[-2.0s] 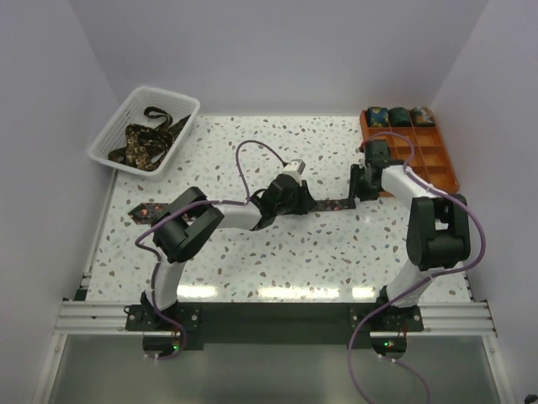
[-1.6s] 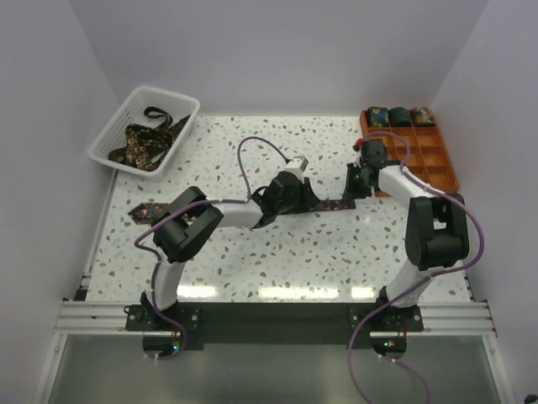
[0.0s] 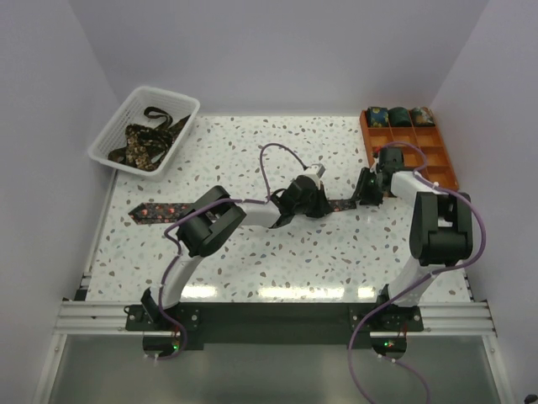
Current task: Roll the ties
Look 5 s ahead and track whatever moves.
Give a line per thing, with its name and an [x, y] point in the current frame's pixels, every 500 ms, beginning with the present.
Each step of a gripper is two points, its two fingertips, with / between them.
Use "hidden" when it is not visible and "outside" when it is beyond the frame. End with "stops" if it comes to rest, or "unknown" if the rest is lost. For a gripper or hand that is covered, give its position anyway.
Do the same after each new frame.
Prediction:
robot's left gripper: [332, 210]/[332, 210] [331, 207]/[331, 207] [330, 207]/[331, 207] [331, 207]/[331, 207] [329, 207]/[329, 207] [329, 207]/[329, 207] [327, 207]/[327, 207] [324, 208]/[324, 208] [312, 204]/[313, 204] [297, 203]/[298, 203] [297, 205]/[298, 205]
robot's right gripper: [352, 200]/[359, 202] [352, 202]/[355, 203] [353, 202]/[355, 203] [354, 202]/[354, 202] [350, 195]/[350, 195] [326, 197]/[326, 197] [323, 198]/[323, 198] [325, 197]/[325, 197] stops

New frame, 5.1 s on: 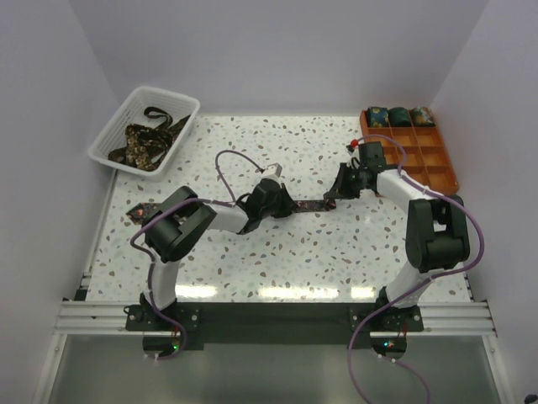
robot's left gripper: [298, 206]/[298, 206] [302, 206]/[302, 206] [303, 206]/[303, 206] [305, 206]/[305, 206] [307, 206]/[307, 206] [306, 207]/[308, 206] [308, 204]/[310, 204] stops
robot's right gripper: [328, 196]/[328, 196] [327, 197]/[327, 197] [325, 197]/[325, 197] [323, 199]/[323, 199] [317, 202]/[317, 202] [315, 201]/[318, 201] [309, 199]/[314, 201] [308, 198]/[312, 200] [309, 199]/[315, 201] [320, 195]/[337, 183] [321, 205]/[333, 186]

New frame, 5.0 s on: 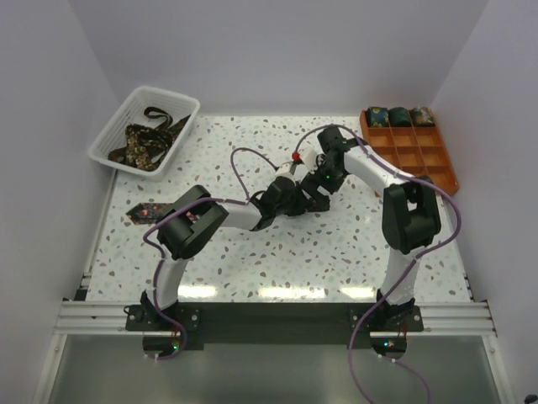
dark floral tie: [225, 210] [225, 210] [225, 210] [226, 209] [228, 209] [229, 208] [230, 208] [230, 208] [231, 208] [235, 209] [241, 212]
robot's left gripper: [311, 205]/[312, 205] [310, 205]/[311, 205] [310, 205]/[310, 205] [310, 206]/[311, 206] [311, 211]/[311, 211] [313, 213]/[313, 213] [313, 214]/[314, 214] [314, 213]/[315, 213] [315, 215]/[316, 215] [290, 207]/[298, 207] [219, 203]/[227, 200]
robot's right gripper: [320, 205]/[332, 187] [318, 209]/[328, 192] [317, 210]/[325, 197] [321, 215]/[325, 208] [319, 224]/[326, 214] [318, 213]/[339, 209] [326, 212]/[339, 219] [323, 213]/[333, 220] [326, 216]/[330, 218] [335, 217]/[335, 217] [342, 219]/[342, 219]

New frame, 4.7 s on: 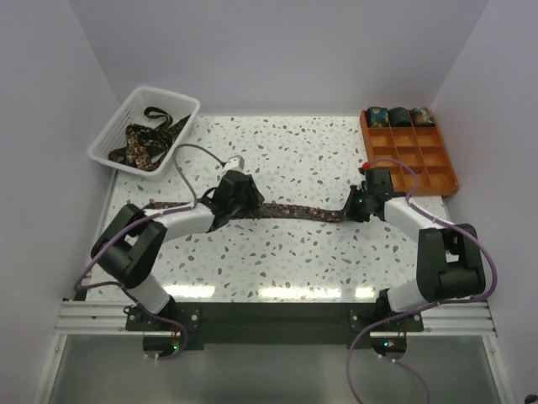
dark floral tie: [238, 210] [244, 213] [247, 215] [251, 218] stops
robot's left gripper: [256, 200]/[264, 198] [204, 209]/[212, 206] [194, 210]/[200, 207] [190, 211]/[199, 207] [238, 210]/[245, 208] [278, 220]/[282, 220] [286, 223]/[290, 223] [293, 229]/[296, 228] [294, 231]/[297, 230] [294, 230]/[297, 230] [284, 228]/[287, 227]
robot's right gripper: [340, 217]/[340, 217] [345, 223]/[345, 223] [343, 228]/[343, 228] [345, 222]/[345, 222] [352, 221]/[352, 221] [356, 225]/[356, 225] [354, 224]/[354, 224] [344, 226]/[344, 226] [340, 223]/[340, 223] [351, 218]/[351, 218] [346, 219]/[346, 219]

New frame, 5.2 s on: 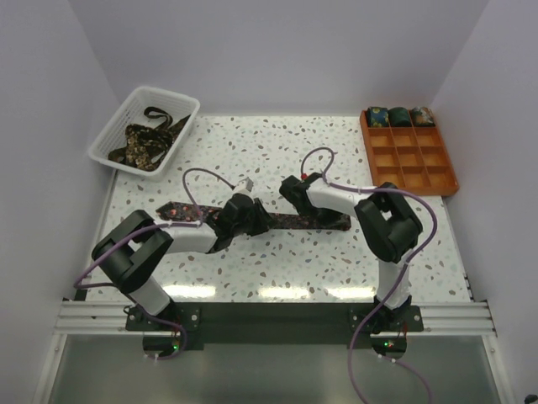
robot's left gripper: [273, 224]/[277, 223] [269, 224]/[272, 223] [277, 222]/[280, 221] [291, 221]/[294, 220] [300, 222]/[303, 221] [306, 222]/[309, 221] [309, 223]/[312, 222] [314, 221]/[317, 221] [320, 219]/[322, 219] stops
robot's right gripper: [345, 220]/[345, 220] [334, 223]/[336, 222] [324, 224]/[329, 223] [320, 223]/[329, 222] [323, 221]/[330, 222] [318, 220]/[330, 223] [323, 220]/[327, 222] [324, 220]/[324, 220] [323, 221]/[323, 221] [321, 219]/[324, 220] [323, 215]/[326, 216]

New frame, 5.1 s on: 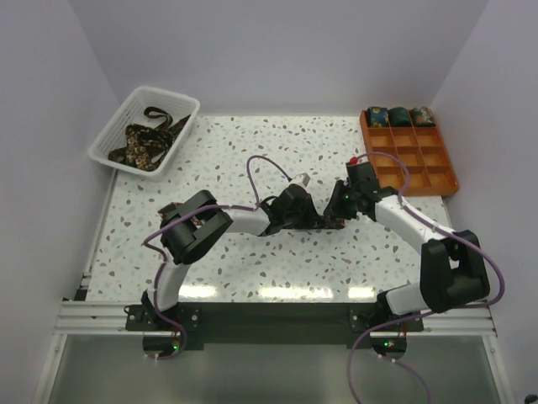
dark floral tie: [250, 220] [250, 220] [250, 220] [252, 220] [258, 220] stops
robot's left gripper: [322, 222]/[322, 222] [322, 222]/[323, 222] [322, 222]/[323, 222] [322, 222]/[323, 222] [304, 213]/[308, 212] [288, 220]/[291, 220] [278, 223]/[282, 222] [278, 225]/[281, 224] stops
robot's right gripper: [325, 212]/[330, 214] [336, 218]/[350, 224] [334, 220]/[344, 225] [338, 224]/[339, 225] [348, 222]/[349, 222] [351, 217]/[353, 217] [349, 216]/[351, 216] [339, 222]/[340, 221] [336, 221]/[337, 220] [336, 219]/[337, 219] [331, 221]/[335, 219]

